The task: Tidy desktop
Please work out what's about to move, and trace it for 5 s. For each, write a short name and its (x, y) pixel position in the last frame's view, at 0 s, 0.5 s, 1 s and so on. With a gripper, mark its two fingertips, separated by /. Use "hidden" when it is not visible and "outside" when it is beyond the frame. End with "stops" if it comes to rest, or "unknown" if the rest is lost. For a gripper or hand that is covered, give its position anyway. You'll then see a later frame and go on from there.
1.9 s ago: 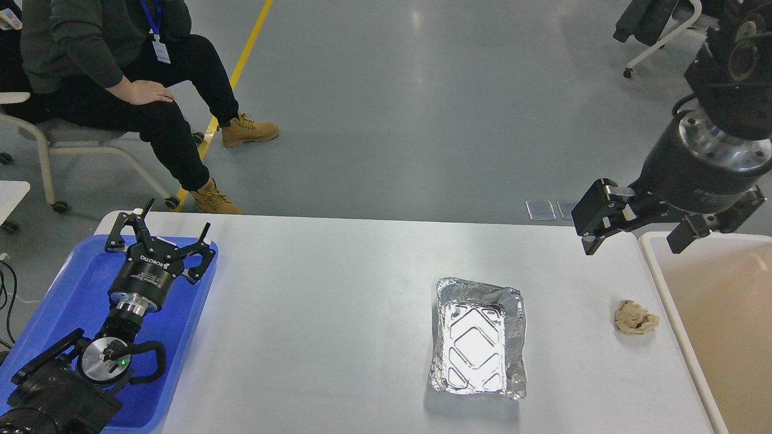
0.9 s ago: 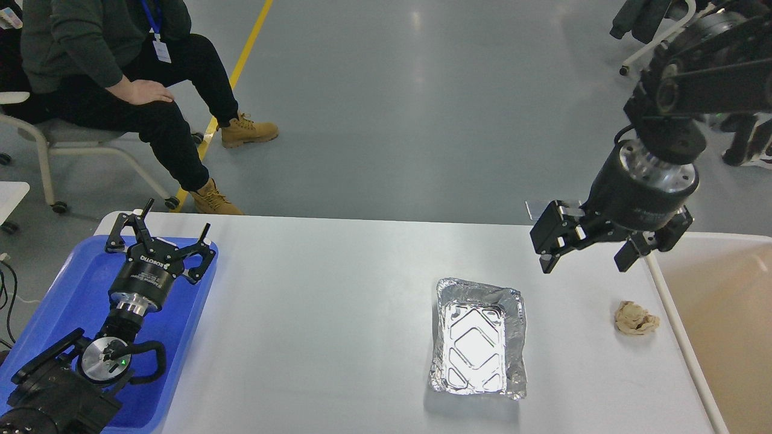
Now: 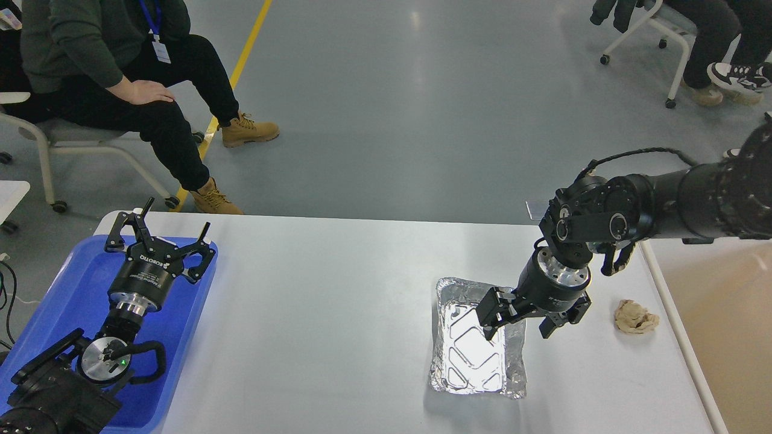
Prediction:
aluminum foil tray: (479, 339) (479, 338) (473, 340) (468, 342) (468, 342) (469, 343) (470, 343) (501, 315) (549, 282) (591, 253) (667, 157)
robot's right gripper: (480, 327)/(530, 327) (480, 326)/(526, 326) (484, 326)/(514, 325) (486, 327)/(516, 326) (490, 329)/(510, 328) (492, 333)/(500, 333) (493, 332)/(493, 332) (516, 299)/(516, 299) (571, 253)/(571, 253) (618, 226)/(618, 226) (712, 142)/(712, 142)

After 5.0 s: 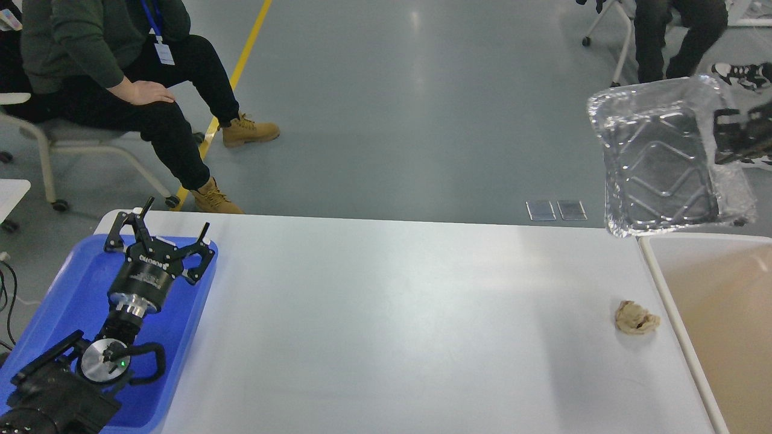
aluminum foil tray: (668, 156) (753, 125) (770, 182) (769, 258) (731, 334) hidden hidden hidden hidden hidden hidden
robot's right gripper: (713, 142)/(713, 142) outside outside outside outside outside outside (727, 168)/(749, 213) (664, 148)/(702, 182) (613, 160)/(659, 188) (563, 177)/(615, 199)

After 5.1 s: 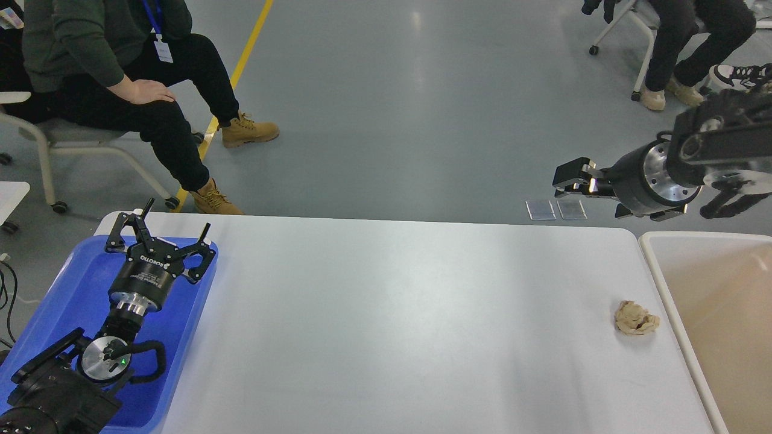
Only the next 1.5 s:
robot's right gripper: (557, 179)/(610, 199) (536, 203)/(595, 211) (535, 229)/(599, 227) (543, 237)/(607, 229)

